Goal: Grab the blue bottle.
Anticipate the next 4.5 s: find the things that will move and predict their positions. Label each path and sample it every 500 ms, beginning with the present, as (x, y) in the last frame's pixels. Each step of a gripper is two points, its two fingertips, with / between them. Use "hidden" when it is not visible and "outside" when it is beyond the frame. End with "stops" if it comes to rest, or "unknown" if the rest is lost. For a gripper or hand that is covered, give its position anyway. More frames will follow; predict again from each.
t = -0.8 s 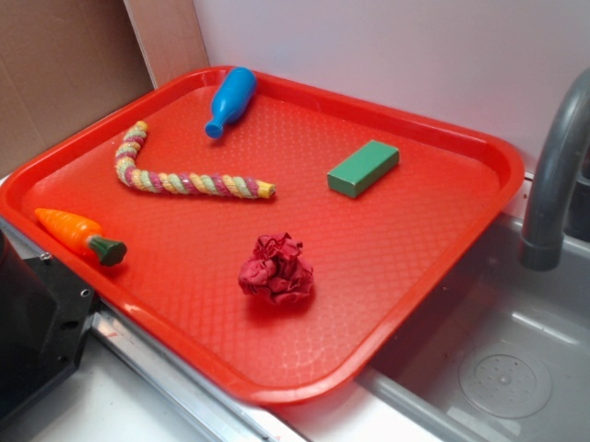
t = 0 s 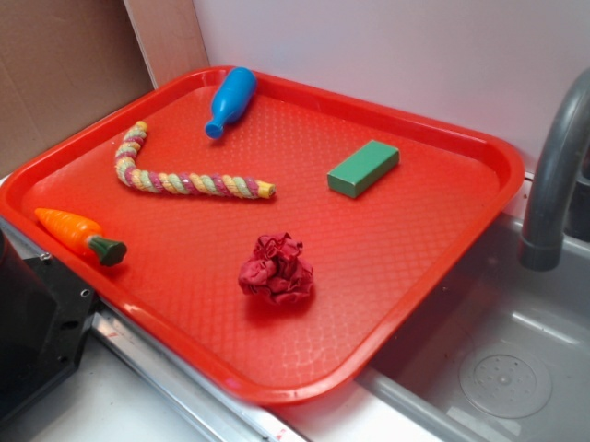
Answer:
blue plastic bottle: (231, 99) (231, 99) (231, 99) (231, 99) (231, 99) (232, 98) (232, 98) (216, 69) (199, 39) (182, 10)
robot's right gripper: outside outside outside outside outside/(214, 3) (170, 91)/(220, 99) (196, 105)/(246, 113) (178, 111)/(225, 126) (183, 107)/(221, 119) (179, 19)/(223, 27)

